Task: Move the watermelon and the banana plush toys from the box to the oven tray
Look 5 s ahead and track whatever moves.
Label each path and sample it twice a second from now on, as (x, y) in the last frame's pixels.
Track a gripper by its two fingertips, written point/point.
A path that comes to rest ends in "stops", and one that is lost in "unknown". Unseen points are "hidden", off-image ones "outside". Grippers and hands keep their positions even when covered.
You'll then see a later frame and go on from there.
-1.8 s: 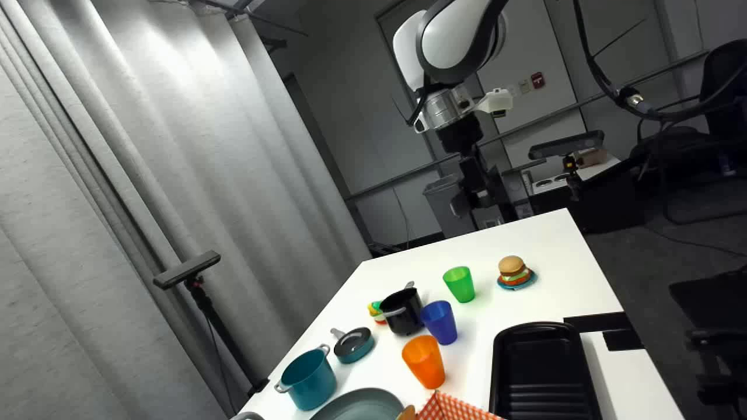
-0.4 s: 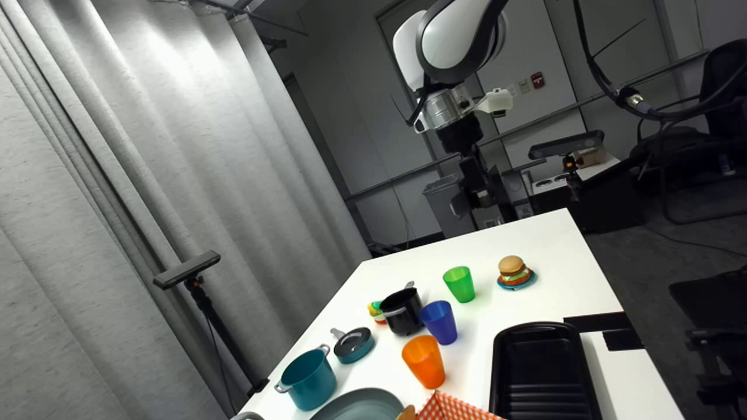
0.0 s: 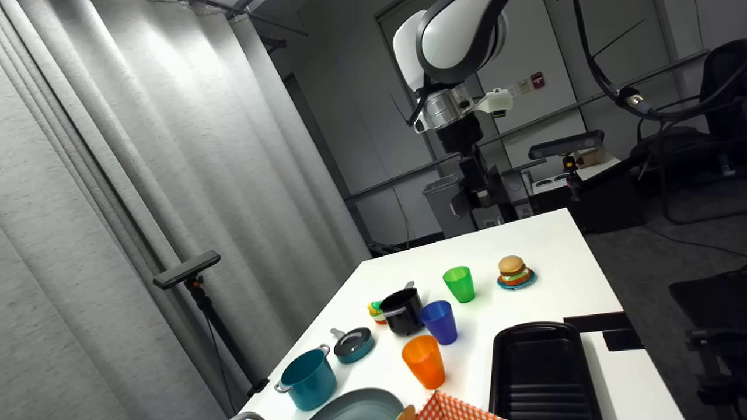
gripper: (490, 189)/(491, 205) (490, 192)/(491, 209) (487, 204)/(492, 222) (486, 223)/(497, 243) (484, 239)/(500, 259) (484, 253)/(507, 274) (489, 273)/(522, 294) (491, 296)/(538, 317) (484, 320)/(543, 346) (481, 356)/(553, 390) (472, 391)/outside

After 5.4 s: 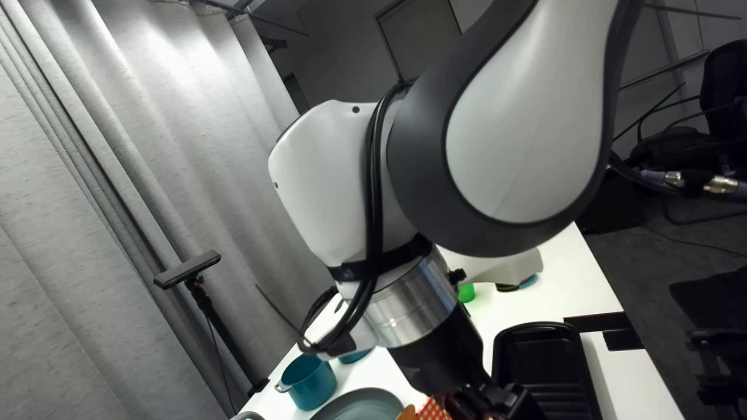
watermelon slice plush: hidden hidden hidden hidden hidden hidden hidden hidden (428, 394) (448, 346) (474, 328)
gripper: outside outside outside outside outside outside outside outside (438, 393)/(441, 401) (457, 347)/(460, 353) (484, 330)/(486, 335)

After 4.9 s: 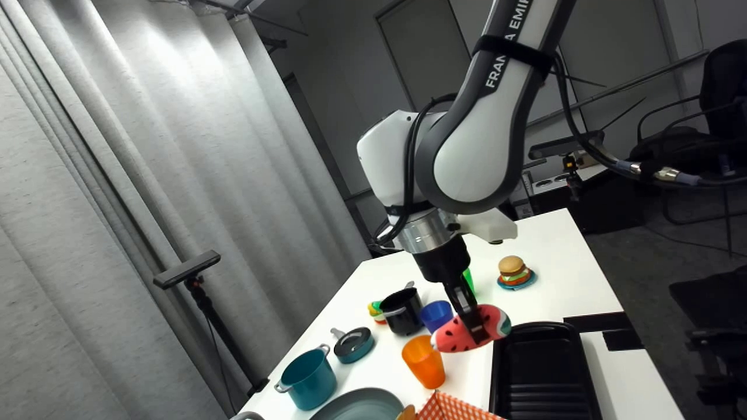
watermelon slice plush: (470, 329) (496, 329) (520, 348) (531, 361) (528, 358) stops
gripper: (480, 331)/(482, 336) (505, 330)/(508, 335) (516, 326)/(525, 342) (511, 314)/(532, 347) (500, 319)/(523, 355) (468, 333)/(496, 373) (447, 351)/(481, 396) (446, 384)/outside (456, 413)/outside outside outside

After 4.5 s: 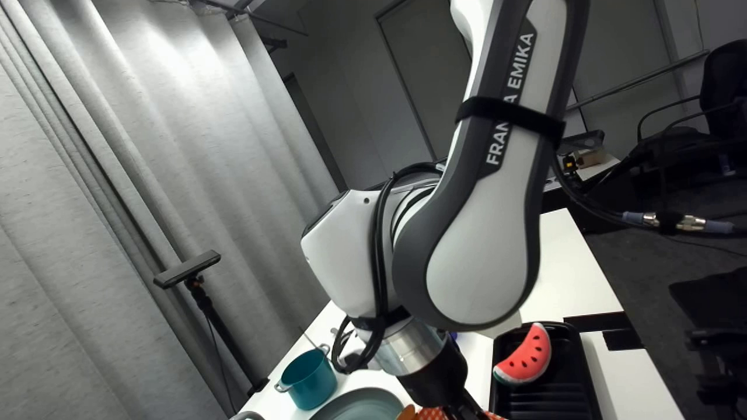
yellow banana plush: hidden hidden hidden hidden hidden hidden hidden (481, 384) (484, 354) (508, 350) (506, 362)
gripper: outside outside outside outside outside outside (480, 416)/(481, 419) (458, 362)/(458, 365) (464, 337)/(464, 339) (488, 331)/(488, 334) (500, 325)/(501, 330)

